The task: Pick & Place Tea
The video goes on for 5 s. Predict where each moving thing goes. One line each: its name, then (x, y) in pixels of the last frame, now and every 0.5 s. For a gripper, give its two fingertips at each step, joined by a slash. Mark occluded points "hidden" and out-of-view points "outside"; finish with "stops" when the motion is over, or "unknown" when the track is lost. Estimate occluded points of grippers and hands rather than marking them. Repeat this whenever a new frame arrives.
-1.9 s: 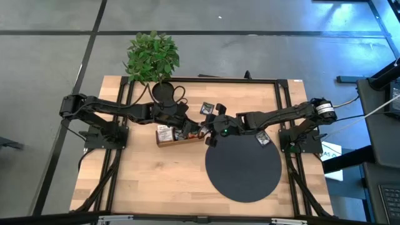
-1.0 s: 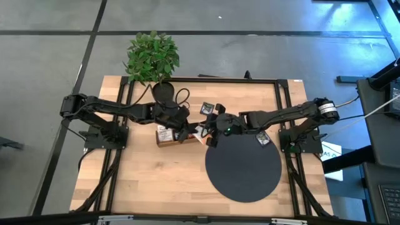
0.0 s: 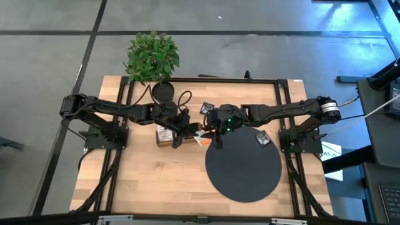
white and orange tea packet: (203, 137) (203, 137) (196, 134) (174, 133) (169, 133) (167, 133) (167, 133) (166, 133) hidden hidden hidden
robot's left gripper: (198, 135)/(198, 135) (199, 135)/(199, 135) (195, 135)/(195, 135) (171, 131)/(171, 131) (164, 132)/(164, 132) (164, 132)/(164, 132) (164, 132)/(164, 133) (168, 127)/(169, 131) (168, 135)/(169, 139) (167, 136)/(169, 140) (167, 138)/(168, 142)
robot's right gripper: (201, 136)/(201, 131) (200, 131)/(200, 131) (201, 129)/(201, 128) (211, 121)/(211, 118) (212, 116)/(212, 114) (215, 118)/(215, 115) stops

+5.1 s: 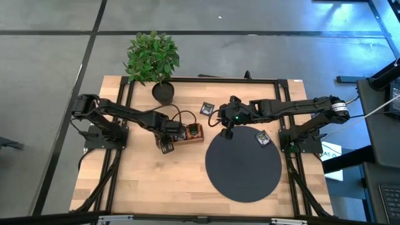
dark tea packet: (263, 138) (263, 138) (263, 138) (263, 138) (263, 138) (264, 138) (264, 138) (264, 138) (261, 135) (242, 119) (223, 102)
robot's left gripper: (167, 138)/(168, 141) (164, 132)/(166, 135) (174, 122)/(176, 125) (181, 122)/(182, 125) (181, 123)/(182, 127) (181, 124)/(182, 128) (181, 124)/(182, 128) (181, 124)/(182, 128) (181, 124)/(182, 128) (181, 124)/(182, 128) (190, 114)/(192, 117)
robot's right gripper: (217, 119)/(218, 117) (217, 119)/(218, 117) (251, 124)/(253, 123) (252, 125)/(258, 121) (254, 123)/(262, 117) (262, 133)/(268, 129) (261, 134)/(267, 132) (262, 135)/(265, 134) (263, 135)/(264, 134) (261, 125)/(261, 124) (223, 95)/(223, 95)

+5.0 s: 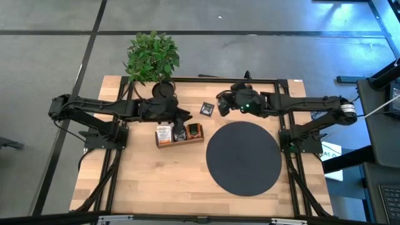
dark tea packet: (223, 102) (214, 102) (205, 103) (204, 99) (202, 102) (201, 103) (202, 103) (201, 118) stops
robot's left gripper: (190, 114)/(192, 117) (196, 104)/(197, 108) (197, 103)/(199, 107) (198, 104)/(200, 108) (199, 100)/(202, 103) (199, 100)/(200, 101) (195, 105)/(195, 105) (197, 120)/(197, 121) stops
robot's right gripper: (223, 95)/(223, 95) (208, 88)/(208, 88) (205, 90)/(205, 90) (205, 87)/(205, 87) (201, 90)/(201, 90) (197, 94)/(197, 93) (202, 97)/(206, 90) (198, 118)/(199, 108) (198, 115)/(198, 114) (198, 115)/(199, 112) (203, 113)/(204, 107)

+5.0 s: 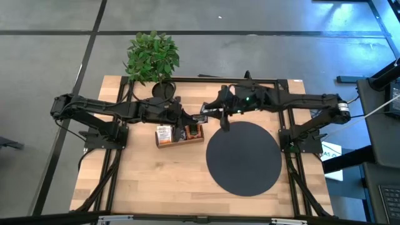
dark tea packet: (200, 119) (200, 120) (199, 121) (199, 122) (188, 124) (179, 130) (179, 131) stops
robot's left gripper: (198, 121)/(198, 121) (198, 122)/(198, 123) (197, 123)/(197, 124) (195, 122)/(195, 125) (177, 121)/(177, 126) (175, 125)/(175, 130) (175, 125)/(175, 130) (175, 125)/(175, 130) (175, 125)/(174, 130) (175, 122)/(175, 127) (178, 114)/(179, 119)
robot's right gripper: (203, 113)/(204, 107) (205, 121)/(205, 116) (202, 119)/(202, 118) (203, 118)/(203, 118) (193, 121)/(193, 121) (181, 132)/(181, 131) (181, 131)/(181, 131) (182, 134)/(182, 133) (182, 131)/(182, 127) (188, 120)/(189, 114) (209, 98)/(211, 95)

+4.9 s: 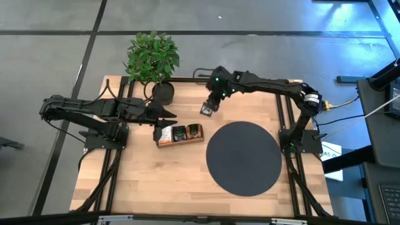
dark tea packet: (207, 109) (207, 109) (207, 109) (207, 109) (207, 109) (205, 109) (206, 109) (206, 105) (204, 109) (200, 123) (196, 137)
robot's left gripper: (177, 117)/(178, 122) (178, 98)/(180, 102) (180, 90)/(183, 94) (183, 89)/(186, 92) (183, 89)/(186, 92) (184, 91)/(186, 94) (184, 91)/(186, 94) (184, 91)/(187, 94) (187, 97)/(189, 100) (191, 118)/(193, 124) (192, 130)/(194, 137)
robot's right gripper: (206, 101)/(208, 98) (210, 96)/(212, 92) (209, 100)/(211, 97) (212, 105)/(213, 102) (212, 109)/(213, 105) (212, 113)/(213, 111) (212, 112)/(212, 112) (211, 103)/(211, 103) (210, 98)/(210, 98) (209, 123)/(209, 123) (205, 137)/(205, 137)

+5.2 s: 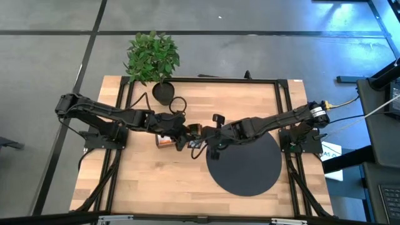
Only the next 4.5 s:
dark tea packet: (194, 143) (193, 142) (186, 138) (182, 139) (182, 139) (182, 139) (182, 138) (181, 136) (179, 134) (178, 133)
robot's left gripper: (193, 132)/(196, 138) (196, 135)/(197, 138) (191, 134)/(191, 134) (183, 136)/(183, 136) (183, 136)/(183, 136) (183, 135)/(183, 135) (183, 135)/(183, 135) (175, 136)/(175, 136) (170, 131)/(170, 131) (170, 132)/(170, 132)
robot's right gripper: (203, 137)/(203, 137) (201, 137)/(201, 137) (203, 137)/(204, 133) (196, 136)/(196, 129) (184, 136)/(184, 129) (184, 137)/(184, 134) (184, 136)/(184, 136) (185, 133)/(185, 133) (178, 135)/(178, 135) (179, 136)/(179, 136)

